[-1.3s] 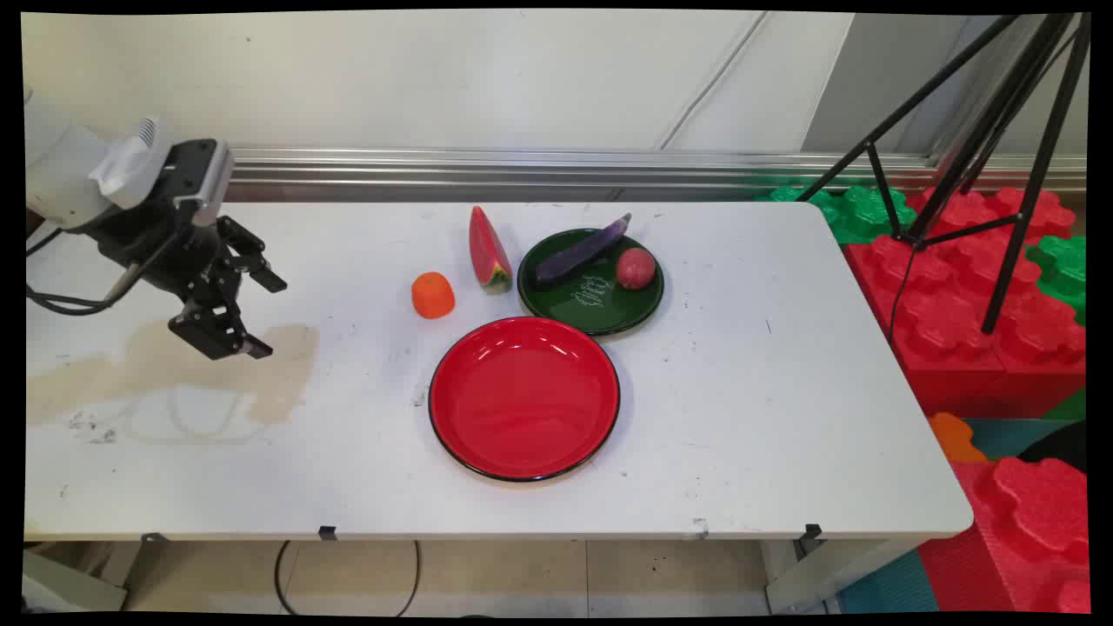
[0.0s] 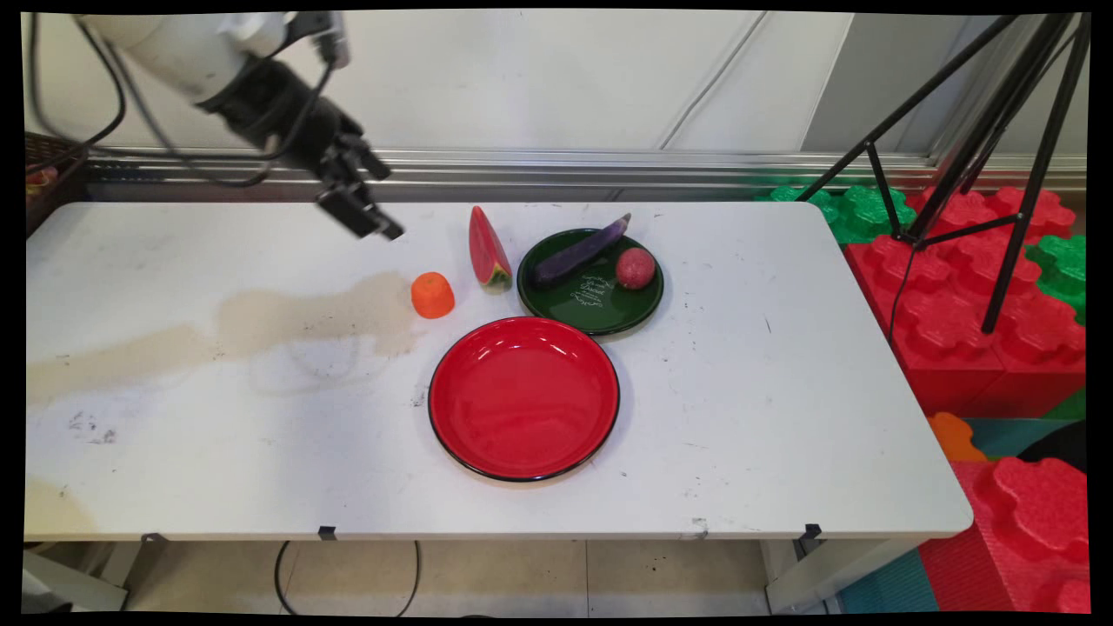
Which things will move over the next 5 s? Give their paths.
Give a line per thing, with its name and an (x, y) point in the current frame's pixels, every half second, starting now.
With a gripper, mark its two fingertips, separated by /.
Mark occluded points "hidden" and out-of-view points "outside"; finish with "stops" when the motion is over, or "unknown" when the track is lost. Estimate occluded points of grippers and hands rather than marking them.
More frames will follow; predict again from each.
purple eggplant: (581, 252) (581, 252) (581, 252) (581, 252) (581, 252) (581, 252) (581, 252) (577, 229) (567, 201) (531, 181) (471, 186)
black robot gripper: (398, 235)/(386, 174) (465, 222)/(446, 167) (520, 223)/(496, 175) (558, 244)/(533, 203) (573, 253)/(553, 220) (584, 257)/(568, 235) (590, 261)/(579, 245) (585, 236)/(574, 221) (573, 208)/(563, 193) (534, 188)/(525, 172) (469, 193)/(464, 176)

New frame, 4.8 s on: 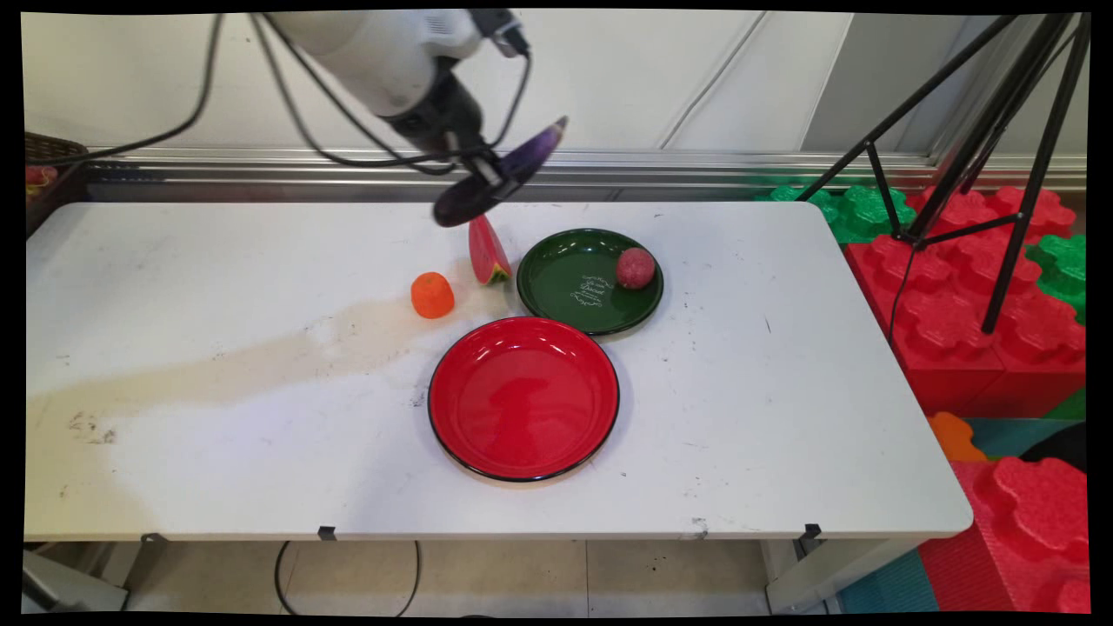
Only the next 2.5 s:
purple eggplant: (497, 177) (431, 200) (379, 247) (348, 302) (347, 336) (362, 355)
black robot gripper: (497, 184)/(490, 169) (426, 207)/(424, 188) (374, 257)/(374, 236) (346, 310)/(348, 289) (348, 344)/(349, 323) (365, 362)/(364, 343)

